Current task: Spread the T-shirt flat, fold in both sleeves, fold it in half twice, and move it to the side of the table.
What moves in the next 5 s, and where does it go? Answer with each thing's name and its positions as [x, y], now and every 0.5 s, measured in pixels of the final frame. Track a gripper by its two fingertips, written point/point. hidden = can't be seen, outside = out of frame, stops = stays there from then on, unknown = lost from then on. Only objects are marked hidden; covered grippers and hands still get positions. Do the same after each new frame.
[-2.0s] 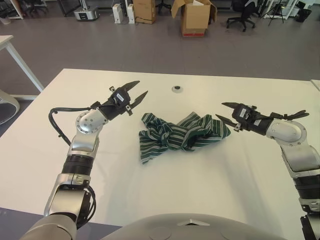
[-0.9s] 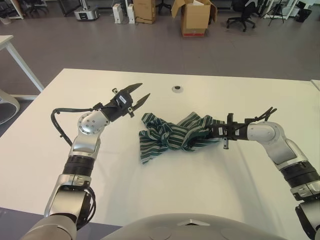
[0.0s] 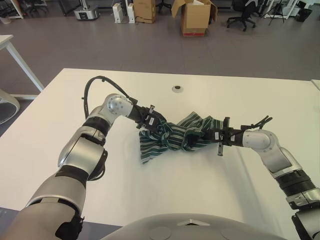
green striped T-shirt: [180, 136] [180, 136] [180, 136] [184, 113] [188, 90] [190, 58] [202, 43] [186, 106] [185, 129] [184, 153] [183, 167]
left gripper: [169, 123]/[164, 134] [170, 119]/[165, 133] [167, 116]/[164, 130] [156, 82]/[154, 92] [145, 48]/[144, 53] [133, 1]/[134, 4] outside [138, 94]/[138, 96] [135, 136]/[132, 143] [132, 179]/[127, 190] [135, 175]/[129, 191]
right gripper: [193, 132]/[192, 140] [194, 134]/[193, 140] [192, 134]/[191, 139] [218, 91]/[217, 95] [244, 49]/[243, 52] [265, 3]/[263, 5] outside [242, 97]/[242, 100] [239, 137]/[240, 142] [236, 177]/[238, 185] [235, 174]/[236, 181]

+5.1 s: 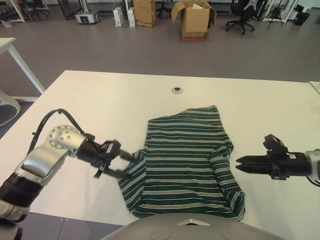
green striped T-shirt: [183, 167] [183, 167] [183, 167] [188, 169] [190, 170] [190, 167] [181, 158] [172, 149] [169, 146] stops
left gripper: [138, 160]/[131, 177] [149, 154]/[147, 170] [148, 152]/[146, 169] [146, 156]/[147, 170] [146, 156]/[148, 170] [147, 145]/[143, 157] [147, 110]/[148, 121] [147, 75]/[152, 85] [138, 83]/[143, 91] [124, 121]/[126, 126] [110, 158]/[110, 160]
right gripper: [236, 160]/[235, 167] [217, 155]/[218, 158] [215, 160]/[215, 162] [245, 173]/[245, 175] [262, 171]/[262, 173] [242, 102]/[238, 104] [237, 105]/[233, 106] [232, 107]/[228, 109] [232, 113]/[229, 115] [236, 122]/[233, 123] [241, 131]/[237, 131]

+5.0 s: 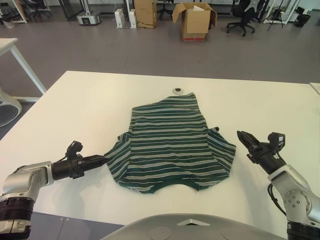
left gripper: [110, 158]/[110, 160] [109, 150]/[109, 152] [108, 141]/[108, 143] [130, 134]/[130, 137] [154, 138]/[153, 141] [158, 126]/[159, 131] [122, 112]/[128, 120] [144, 123]/[150, 128] [142, 138]/[143, 148] [137, 144]/[136, 157] [136, 136]/[137, 149]
right gripper: [241, 131]/[237, 131] [241, 133]/[237, 133] [241, 135]/[237, 135] [238, 135]/[235, 136] [235, 135]/[232, 136] [235, 135]/[232, 135] [237, 132]/[233, 132] [236, 130]/[232, 131] [236, 130]/[232, 131] [236, 135]/[233, 136] [234, 144]/[232, 145]

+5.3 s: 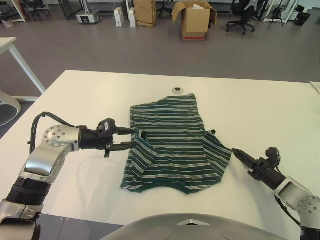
left gripper: [136, 131]/[138, 145] [134, 117]/[137, 128] [133, 111]/[137, 122] [133, 113]/[137, 123] [133, 115]/[138, 126] [134, 117]/[139, 127] [134, 118]/[139, 129] [134, 120]/[139, 130] [135, 121]/[139, 132] [137, 123]/[140, 133] [139, 124]/[141, 135]
right gripper: [233, 149]/[232, 150] [224, 146]/[223, 149] [222, 145]/[221, 148] [223, 146]/[222, 148] [224, 146]/[223, 149] [222, 146]/[221, 149] [229, 150]/[225, 152] [231, 151]/[225, 154] [223, 148]/[218, 151] [218, 147]/[214, 150] [213, 146]/[210, 149]

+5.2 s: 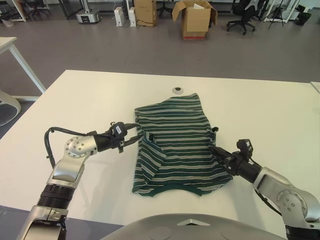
green striped T-shirt: [178, 148] [177, 148] [176, 148] [175, 148] [175, 148] [175, 145] [174, 143] [174, 139] [172, 127] [173, 124] [178, 129]
left gripper: [139, 125]/[142, 136] [137, 134]/[136, 146] [135, 143]/[131, 157] [135, 152]/[129, 167] [149, 160]/[143, 175] [149, 149]/[145, 159] [149, 137]/[147, 143] [148, 125]/[147, 128] [142, 115]/[142, 118] [140, 115]/[141, 119] [147, 114]/[147, 119]
right gripper: [210, 146]/[209, 149] [218, 147]/[216, 153] [225, 147]/[222, 157] [228, 149]/[225, 162] [210, 155]/[213, 168] [213, 147]/[215, 157] [216, 139]/[217, 145] [216, 127]/[216, 131] [206, 104]/[205, 107] [204, 106]/[203, 110] [206, 117]/[206, 123]

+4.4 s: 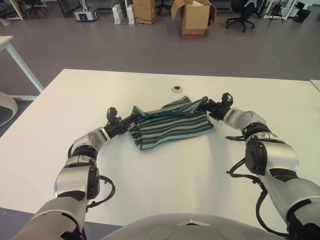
green striped T-shirt: [171, 123] [177, 128] [182, 132] [188, 138] [193, 143] [191, 139] [183, 140] [176, 147] [174, 148] [176, 146] [178, 143]
left gripper: [138, 116]/[139, 119] [146, 114]/[146, 119] [153, 113]/[152, 119] [161, 123]/[160, 131] [167, 156]/[166, 164] [158, 144]/[157, 151] [145, 123]/[145, 130] [148, 111]/[148, 119] [149, 114]/[148, 124] [149, 128]/[146, 140] [150, 142]/[145, 155]
right gripper: [203, 104]/[202, 107] [206, 115]/[205, 121] [208, 126]/[208, 134] [211, 138]/[211, 147] [220, 130]/[218, 135] [219, 115]/[218, 119] [208, 128]/[206, 133] [207, 128]/[205, 132] [210, 131]/[208, 137] [216, 136]/[216, 146] [220, 140]/[222, 155]

